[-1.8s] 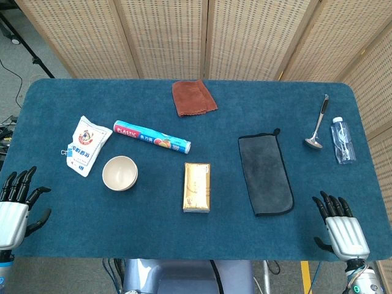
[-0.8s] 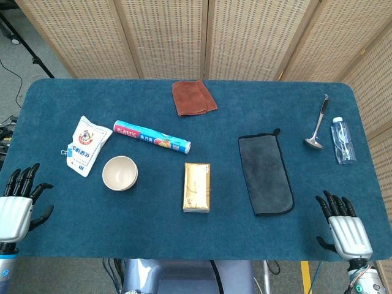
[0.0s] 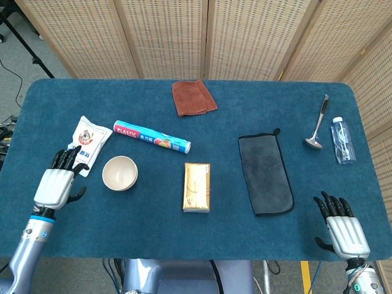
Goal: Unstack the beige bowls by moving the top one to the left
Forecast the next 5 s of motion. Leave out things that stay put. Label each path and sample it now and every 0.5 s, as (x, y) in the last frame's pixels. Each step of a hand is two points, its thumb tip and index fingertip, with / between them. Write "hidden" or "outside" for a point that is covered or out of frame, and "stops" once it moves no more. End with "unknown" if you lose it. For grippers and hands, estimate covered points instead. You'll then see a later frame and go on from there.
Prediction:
left robot hand: (85, 187)/(89, 168) (100, 189)/(106, 170) (110, 190)/(114, 173) (114, 191)/(118, 175) (115, 190)/(119, 176) (116, 190)/(118, 180) (116, 190)/(118, 182) (117, 190)/(119, 182) (117, 190)/(118, 183) stops

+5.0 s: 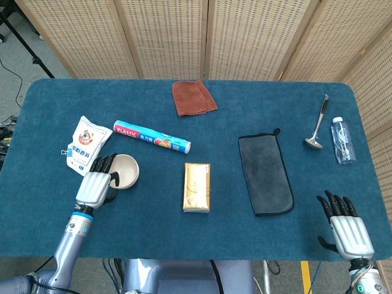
beige bowl: (121, 171) (119, 171) (119, 169) (120, 168) (122, 167) (122, 165) (107, 171) (86, 183) (70, 192) (65, 201) (66, 205)
left robot hand: (117, 189)/(117, 186) (115, 189)/(115, 187) (116, 187)/(115, 185) (117, 186)/(116, 183) (118, 185)/(117, 182) (117, 184)/(116, 181) (102, 190)/(101, 187) (80, 203)/(79, 199) (64, 213)/(63, 210) (59, 221)/(59, 218) (61, 224)/(60, 221)

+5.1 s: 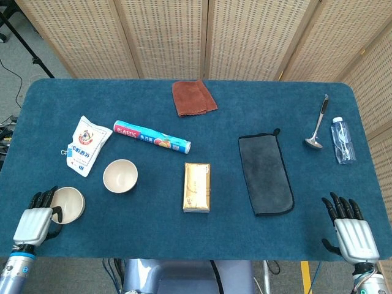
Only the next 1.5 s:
left robot hand: (61, 225)/(60, 222) (61, 221)/(61, 212) (61, 212)/(60, 197) (54, 206)/(51, 191)

